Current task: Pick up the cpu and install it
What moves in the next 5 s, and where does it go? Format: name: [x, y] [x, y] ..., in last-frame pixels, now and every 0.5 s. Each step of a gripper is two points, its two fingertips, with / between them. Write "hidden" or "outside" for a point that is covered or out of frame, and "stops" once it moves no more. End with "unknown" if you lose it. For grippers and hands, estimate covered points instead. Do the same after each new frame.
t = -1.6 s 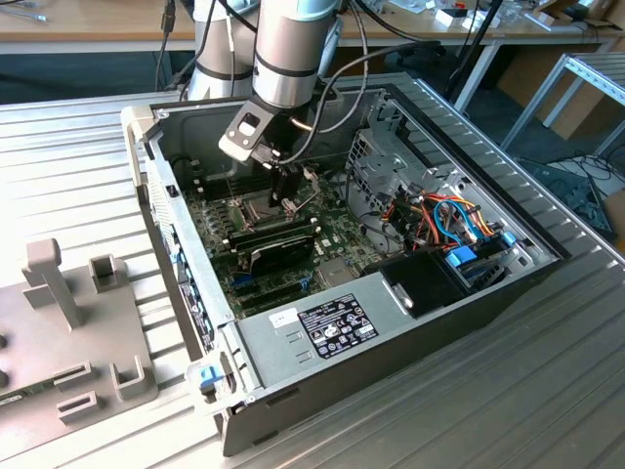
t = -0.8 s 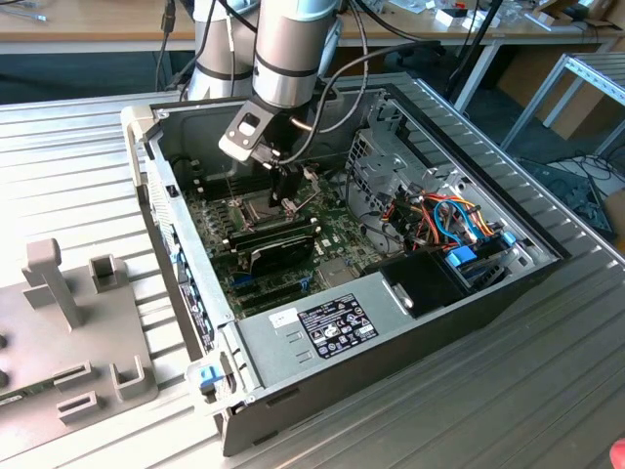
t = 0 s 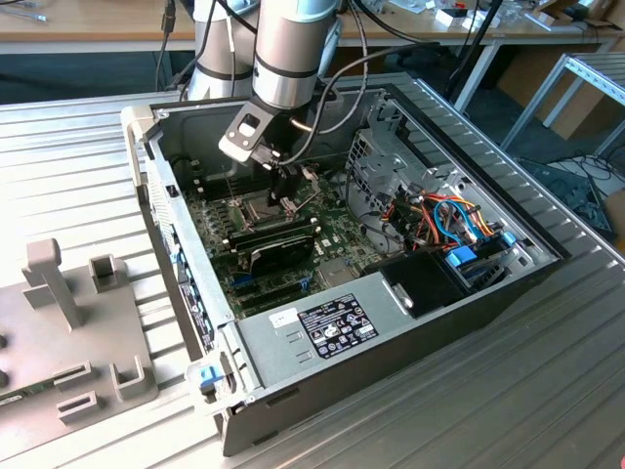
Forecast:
gripper: [272, 204]/[258, 177] [269, 200]/[260, 184] [266, 195]/[263, 190] [265, 193]/[264, 193] [265, 195]/[265, 194] [265, 197]/[265, 196] [265, 200]/[264, 200] [264, 201]/[264, 201] stops

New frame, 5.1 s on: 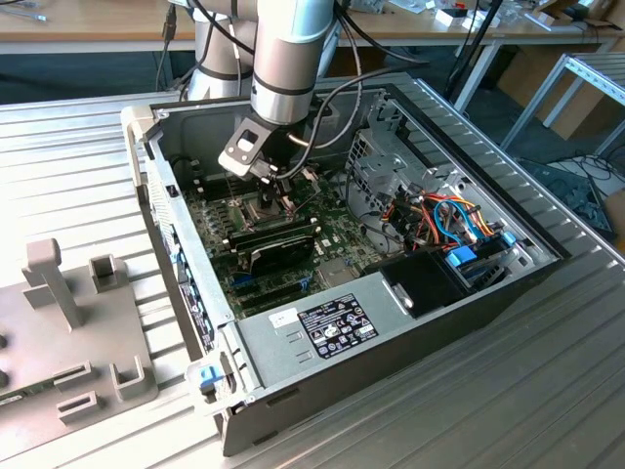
gripper: [264, 205]/[263, 205] [263, 205]/[263, 205] [263, 206]/[263, 205] [263, 206]/[263, 206] [263, 206]/[263, 206] [263, 205]/[263, 205] [264, 199]/[264, 199] [266, 191]/[266, 191] [268, 181]/[267, 180] [269, 176]/[268, 176] [270, 172]/[269, 171]

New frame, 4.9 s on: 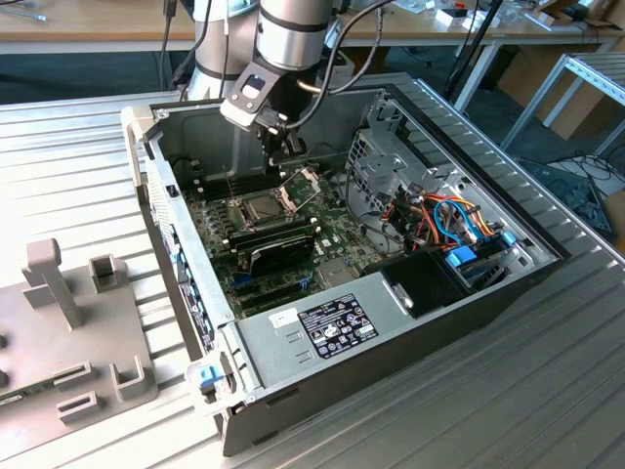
gripper: [269, 173]/[269, 172] [270, 170]/[270, 170] [270, 170]/[270, 170] [270, 170]/[270, 170] [273, 170]/[273, 170] [279, 169]/[279, 168] [286, 168]/[285, 167] [293, 166]/[292, 166] [301, 165]/[301, 165] [310, 164]/[310, 163] [322, 162]/[322, 161]

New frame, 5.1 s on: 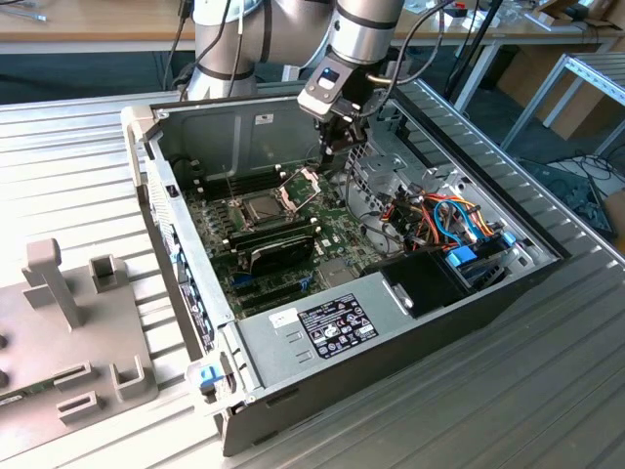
gripper: [324, 161]/[324, 161] [328, 164]/[327, 164] [327, 169]/[327, 169] [326, 172]/[326, 172] [325, 175]/[325, 174] [324, 176]/[324, 176] [323, 177]/[323, 177] stops

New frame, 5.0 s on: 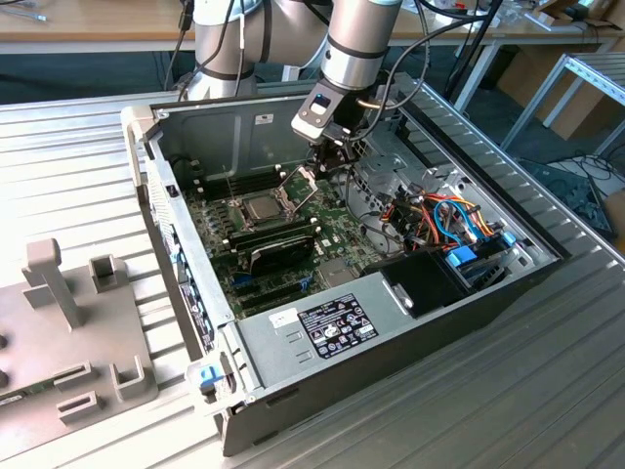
gripper: [318, 177]/[318, 177] [318, 177]/[318, 177] [316, 178]/[316, 177] [314, 177]/[314, 177] [313, 177]/[313, 176] [313, 177]/[313, 176] [312, 177]/[312, 177] [308, 178]/[308, 177] stops

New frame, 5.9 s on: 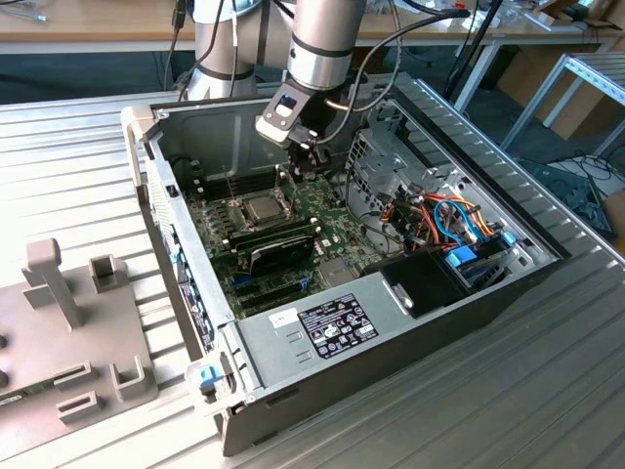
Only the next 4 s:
metal CPU socket retention frame: [285, 189] [271, 200] [264, 207] stops
gripper: [294, 181]/[294, 180] [288, 182]/[288, 181] [287, 182]/[286, 182] [287, 182]/[286, 182] [285, 182]/[285, 182] [274, 185]/[273, 185] [263, 189]/[263, 189] [257, 192]/[257, 191] [253, 198]/[252, 198]

